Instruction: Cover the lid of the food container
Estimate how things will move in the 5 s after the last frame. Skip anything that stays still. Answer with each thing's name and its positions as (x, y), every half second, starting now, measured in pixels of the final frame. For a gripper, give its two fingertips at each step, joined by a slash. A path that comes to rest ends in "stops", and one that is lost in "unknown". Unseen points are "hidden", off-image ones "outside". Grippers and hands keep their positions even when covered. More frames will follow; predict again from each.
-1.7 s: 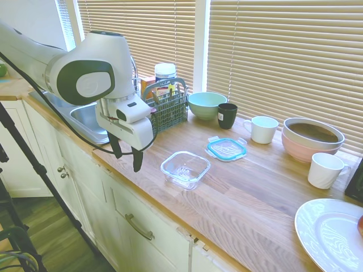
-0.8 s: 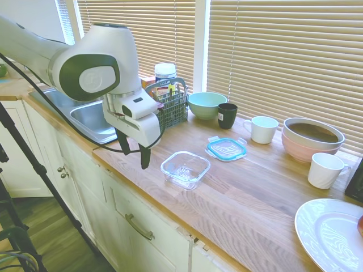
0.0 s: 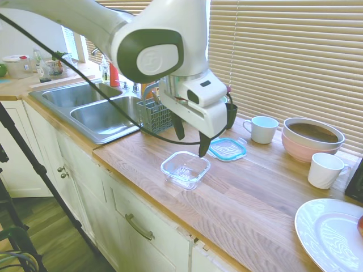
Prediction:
gripper: (199, 154)/(180, 138) (235, 148)/(215, 133) (251, 151)/(231, 136) (248, 155)/(230, 140) (241, 156)/(226, 141) (239, 160)/(225, 144) (241, 158)/(227, 143) (243, 159)/(229, 143) (243, 159)/(234, 149) (240, 157)/(236, 152) (238, 155)/(238, 154)

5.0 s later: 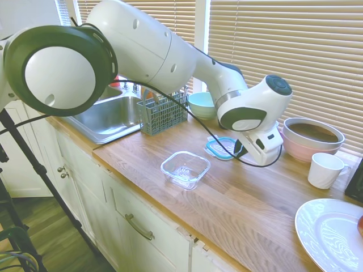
clear lid with blue rim: (223, 148) (231, 151) (234, 153) (236, 154) (239, 156) (218, 150) (205, 152) (199, 153) (194, 152) (191, 157) (189, 158)
gripper: (238, 155)/(238, 154) (248, 155)/(248, 155) (256, 152)/(256, 152) (263, 146)/(263, 146) (244, 131)/(244, 131) (224, 125)/(224, 125) (207, 125)/(207, 125) (200, 127)/(200, 127) (191, 124)/(191, 124) (176, 135)/(176, 135) (172, 142)/(172, 142)

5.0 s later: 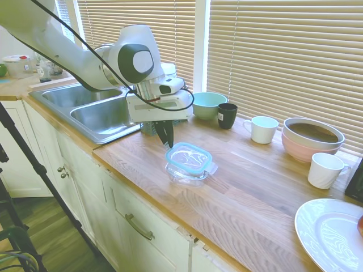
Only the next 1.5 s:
clear lid with blue rim: (189, 158) (197, 162) (200, 164) (202, 165)
clear glass food container: (188, 167) (196, 168) (199, 169) (201, 169)
gripper: (172, 142)/(172, 142) (177, 150)/(177, 150) (181, 153)/(181, 153) (180, 153)/(179, 153)

